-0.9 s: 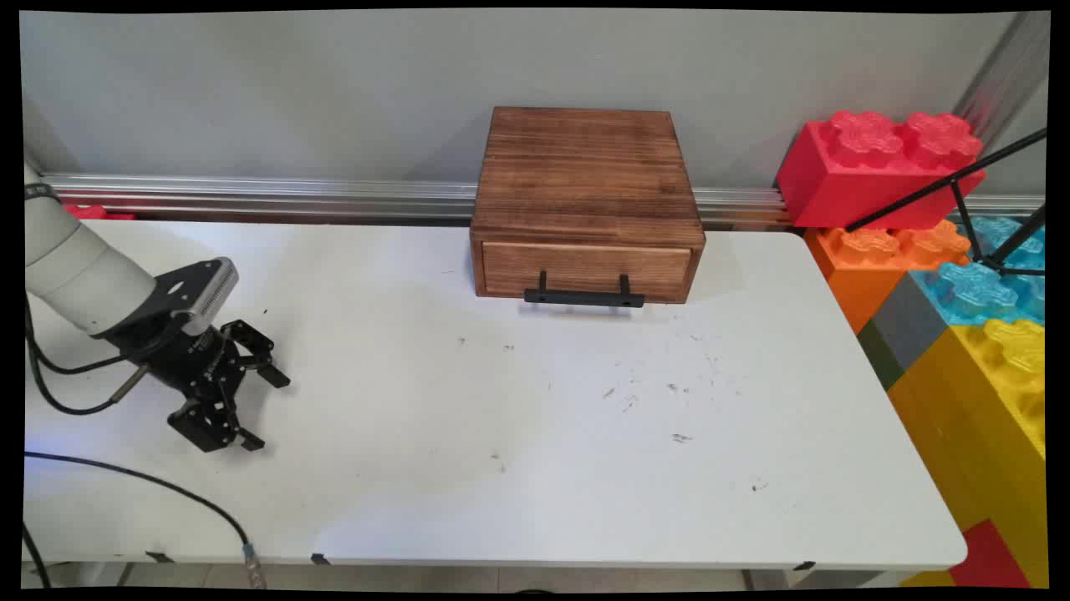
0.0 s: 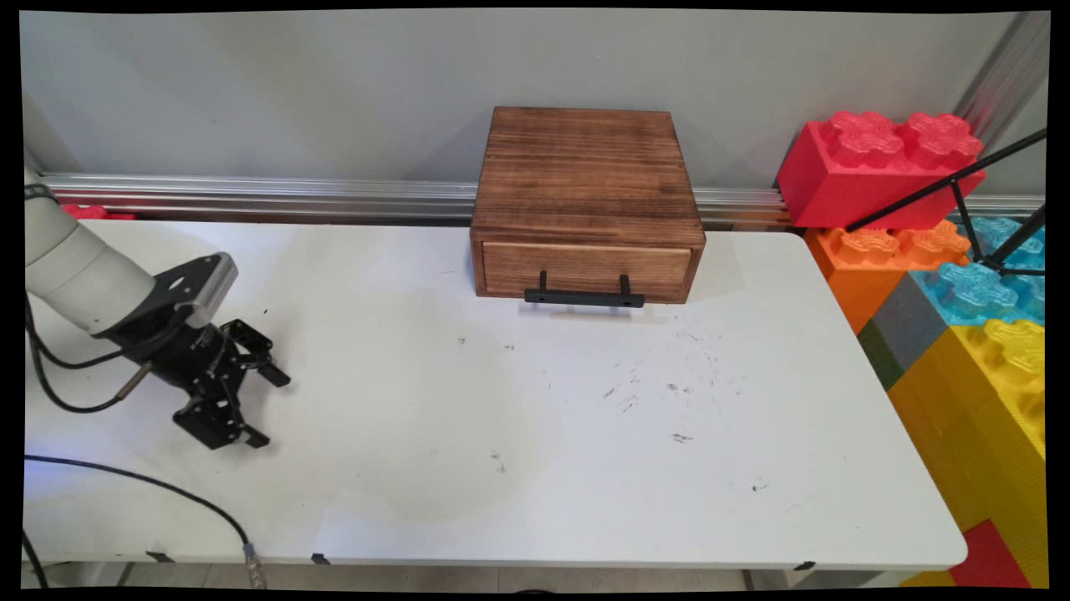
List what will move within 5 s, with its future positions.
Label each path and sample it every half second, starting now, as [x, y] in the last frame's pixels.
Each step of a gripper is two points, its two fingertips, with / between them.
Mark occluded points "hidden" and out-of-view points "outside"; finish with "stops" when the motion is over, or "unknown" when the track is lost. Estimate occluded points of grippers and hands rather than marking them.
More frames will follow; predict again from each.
black robot gripper: [286, 382]/[266, 442] [346, 341]/[336, 398] [388, 302]/[385, 356] [430, 266]/[434, 318] [474, 242]/[482, 295] [517, 223]/[529, 277] [551, 218]/[564, 270] [570, 229]/[579, 282] [578, 249]/[581, 300] [583, 265]/[585, 317] [582, 278]/[583, 329]

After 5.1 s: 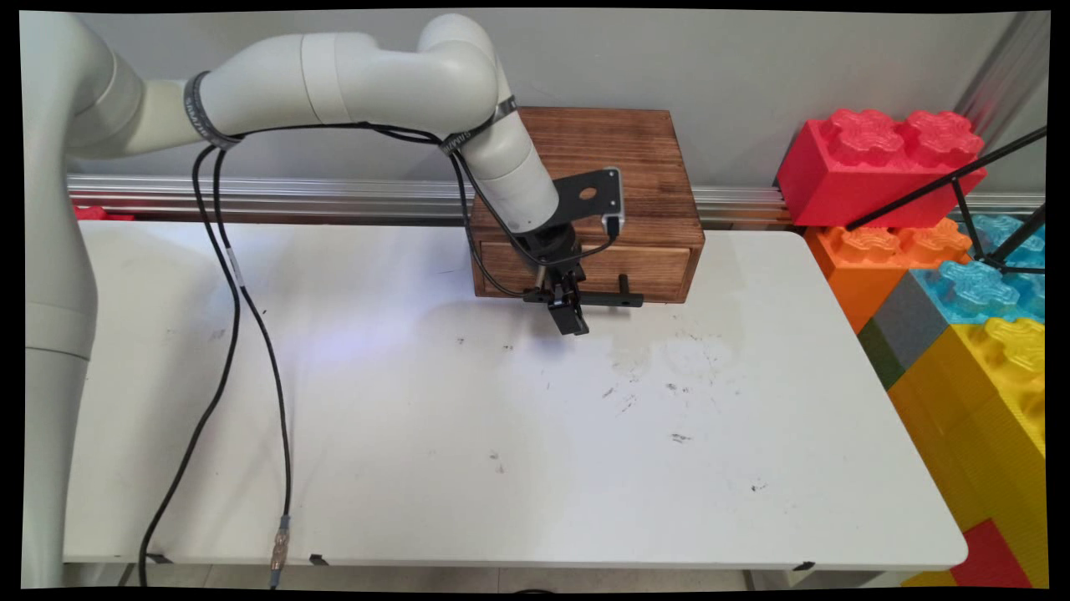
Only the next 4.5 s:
wooden drawer with black handle: [585, 269] [585, 269] [585, 269] [585, 271] [585, 280] [587, 292] [588, 303] [590, 315] [592, 326] [593, 338]
blue snack packet: hidden hidden hidden hidden hidden [595, 262] [595, 275] [597, 294] [597, 311] [598, 329]
black robot gripper: [582, 280]/[582, 332] [582, 287]/[583, 338] [582, 291]/[585, 343] [582, 300]/[585, 354] [583, 317]/[587, 372] [583, 342]/[588, 399] [581, 366]/[586, 428] [580, 394]/[587, 462] [580, 417]/[587, 489] [582, 444]/[590, 522]

